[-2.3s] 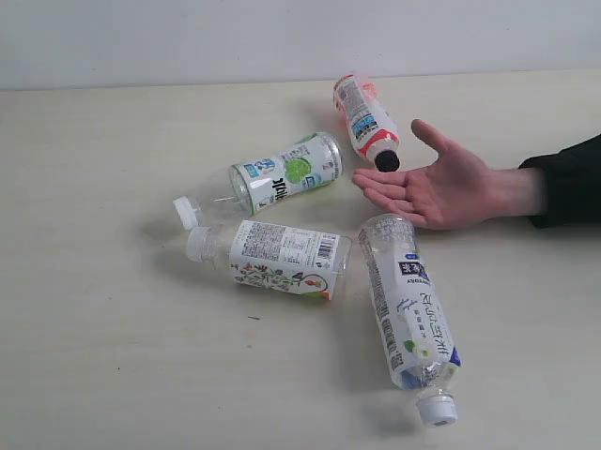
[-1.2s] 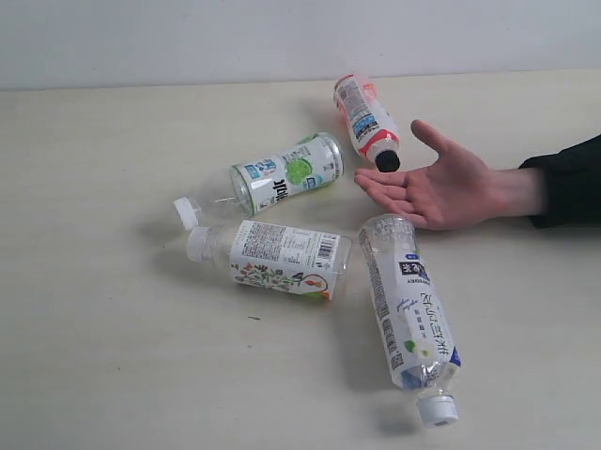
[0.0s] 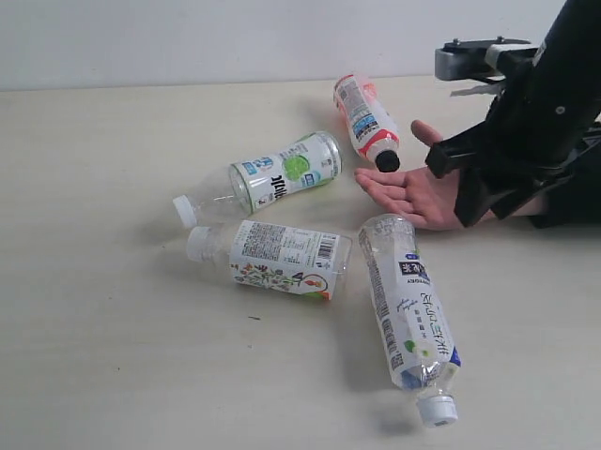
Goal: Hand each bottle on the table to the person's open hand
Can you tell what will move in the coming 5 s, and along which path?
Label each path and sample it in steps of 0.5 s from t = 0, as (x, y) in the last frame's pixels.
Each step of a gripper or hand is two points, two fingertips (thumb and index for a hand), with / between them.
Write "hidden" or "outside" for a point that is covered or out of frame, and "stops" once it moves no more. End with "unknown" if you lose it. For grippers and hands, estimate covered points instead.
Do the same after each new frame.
clear bottle with white and blue label: (409, 314) (409, 314) (434, 327) (460, 318) (492, 227) (474, 202) (450, 211) (446, 210) (442, 206) (438, 202) (437, 193)
person's hand: (414, 124)/(357, 172) (414, 124)/(357, 172) (414, 124)/(357, 172) (414, 124)/(357, 172) (415, 124)/(358, 172) (416, 129)/(359, 178) (420, 136)/(363, 182) (423, 142)/(365, 181) (423, 149)/(364, 180) (423, 155)/(363, 178) (423, 139)/(365, 175)
robot's right gripper: (460, 220)/(496, 213) (383, 260)/(450, 240) (379, 295)/(444, 277) (400, 322)/(451, 305) (429, 275)/(482, 251) (432, 159)/(485, 143) (402, 192)/(449, 179) (400, 200)/(446, 188) (394, 195)/(451, 180) (399, 104)/(475, 81) (473, 99)/(473, 99)

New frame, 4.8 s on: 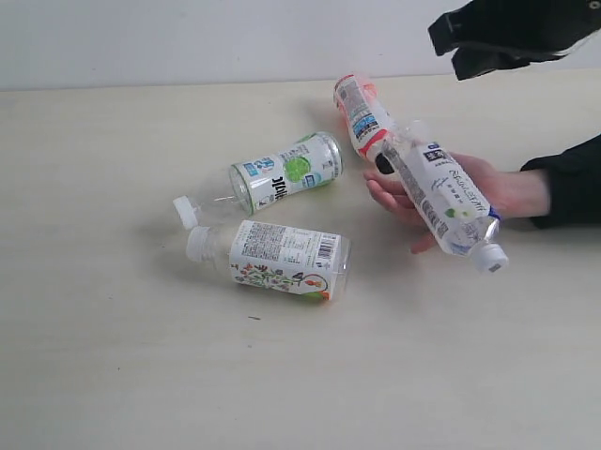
clear bottle with white and blue label: (440, 193) (433, 192) (477, 111) hidden hidden hidden hidden hidden hidden hidden hidden
person's hand: (423, 147)/(365, 173) (423, 127)/(365, 177) (495, 81)/(407, 128) outside outside outside outside (421, 125)/(369, 163) (422, 125)/(366, 175) (421, 126)/(361, 174) (421, 130)/(363, 175)
robot's right gripper: (460, 69)/(465, 68) (532, 199)/(532, 199) outside outside outside outside outside (564, 56)/(565, 56) (314, 227)/(333, 175) (290, 271)/(302, 208) (299, 303)/(307, 250)

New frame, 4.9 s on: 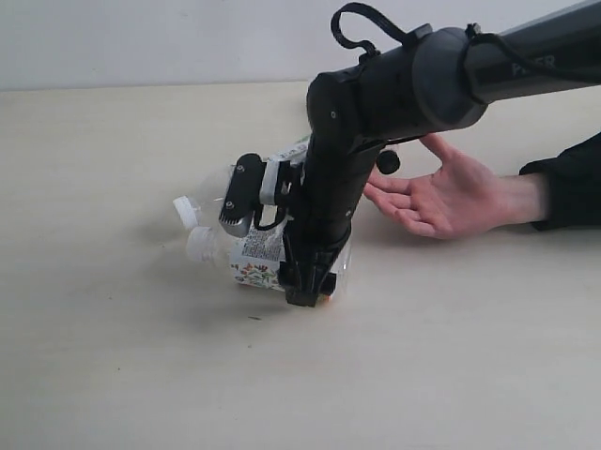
clear bottle with floral label: (272, 259) (269, 262) (270, 238) (308, 151) (444, 84) (468, 138) (456, 189) (453, 199) (452, 199) (452, 200) hidden
robot's right gripper: (297, 302)/(307, 243) (296, 304)/(305, 257) (297, 293)/(307, 245) (300, 217)/(323, 166) (437, 114)/(490, 79) (443, 182)/(494, 161) (431, 234)/(477, 214) (427, 237)/(481, 216) (419, 236)/(488, 211) (417, 185)/(497, 157) (489, 111)/(491, 111)

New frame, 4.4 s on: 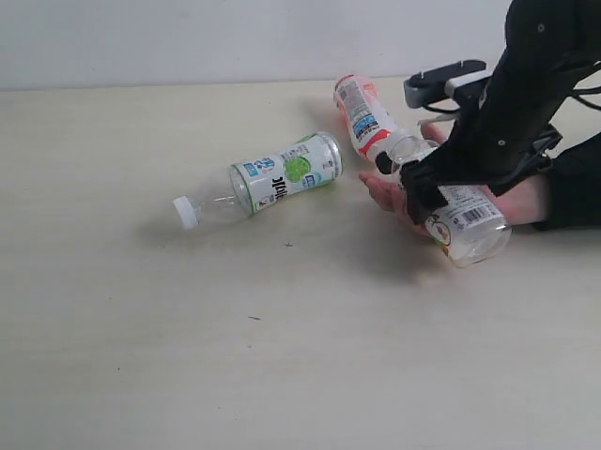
person's hand: (424, 125)/(361, 175) outside outside outside outside outside (467, 71)/(418, 93) (423, 126)/(362, 169) (421, 128)/(358, 184) stops
robot's right gripper: (416, 220)/(492, 193) (474, 103)/(476, 102) outside outside outside outside outside outside (571, 180)/(573, 179) (397, 115)/(399, 114) (390, 25)/(416, 13)

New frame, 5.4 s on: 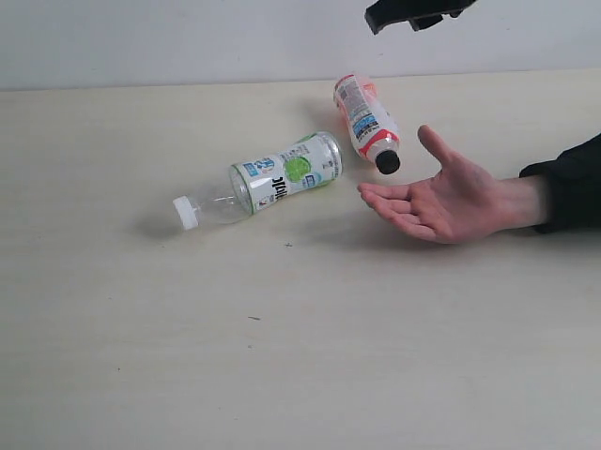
pink bottle with black cap: (366, 122) (366, 122) (366, 122) (370, 124) (376, 125) (393, 109) (416, 81) (439, 53) (451, 124) (432, 178) (428, 180)
person's hand: (423, 128)/(359, 187) (423, 128)/(360, 186) (423, 128)/(360, 184) (423, 128)/(361, 184) (423, 128)/(361, 184) (421, 128)/(360, 180) (420, 127)/(359, 173) (418, 127)/(358, 167) (416, 128)/(358, 163) (413, 131)/(362, 166) (415, 132)/(366, 160)
robot's right gripper: (413, 22)/(444, 4) (419, 19)/outside (360, 80)/(410, 64) (351, 103)/(398, 89) (349, 120)/(396, 108) (354, 132)/(391, 122) (364, 69)/(405, 59) (406, 74)/(452, 58) (415, 139)/(461, 123) (400, 191)/(443, 179) (393, 191)/(443, 178)

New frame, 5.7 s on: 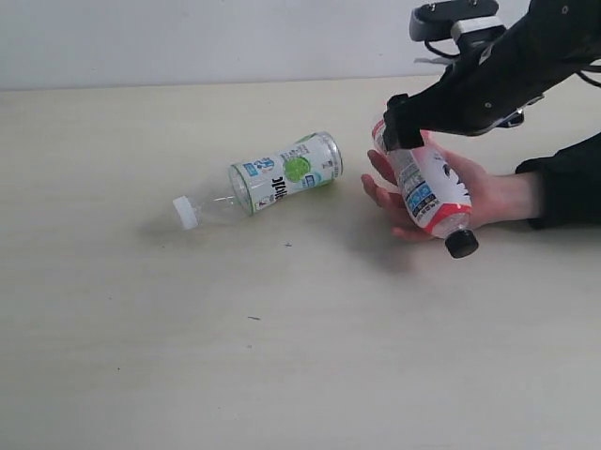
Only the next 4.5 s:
pink bottle with black cap: (424, 182) (413, 180) (406, 169) (435, 131) (571, 42) hidden hidden hidden hidden hidden
person's hand: (418, 133)/(370, 152) (417, 129)/(363, 155) (419, 135)/(355, 157) (446, 105)/(378, 136) (529, 8)/(487, 58) outside outside outside (500, 46)/(445, 68) (408, 114)/(352, 165)
robot's right gripper: (389, 140)/(460, 125) (466, 29)/(487, 26) (485, 200)/(486, 200) (590, 306)/(590, 306) outside outside outside outside outside (585, 218)/(586, 218)

